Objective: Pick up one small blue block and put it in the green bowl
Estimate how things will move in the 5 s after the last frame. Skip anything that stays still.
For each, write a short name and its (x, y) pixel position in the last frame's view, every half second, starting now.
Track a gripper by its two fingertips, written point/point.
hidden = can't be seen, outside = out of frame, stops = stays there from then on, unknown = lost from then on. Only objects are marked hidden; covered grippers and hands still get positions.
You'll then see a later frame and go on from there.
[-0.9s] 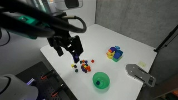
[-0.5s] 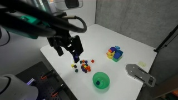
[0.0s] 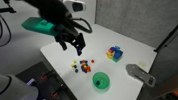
small dark blue block: (76, 71) (76, 71) (76, 71) (76, 71) (76, 71) (76, 71) (76, 71) (76, 71) (77, 70) (79, 68) (80, 67)
gripper: (79, 55)/(66, 50) (82, 51)/(72, 47) (83, 57)/(74, 52) (82, 60)/(74, 55) (82, 62)/(75, 57) (81, 66)/(75, 61) (80, 71)/(74, 66) (81, 72)/(74, 69) (79, 73)/(74, 70) (78, 71)/(76, 70) (84, 68)/(82, 67)

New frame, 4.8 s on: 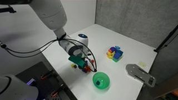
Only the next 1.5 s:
small dark blue block: (80, 67) hidden hidden (101, 81)
small dark blue block: (98, 83) (98, 83) (98, 83) (101, 84)
gripper: (81, 69)/(79, 67) (90, 72)/(88, 70) (99, 79)/(95, 75) (97, 77)/(89, 69)

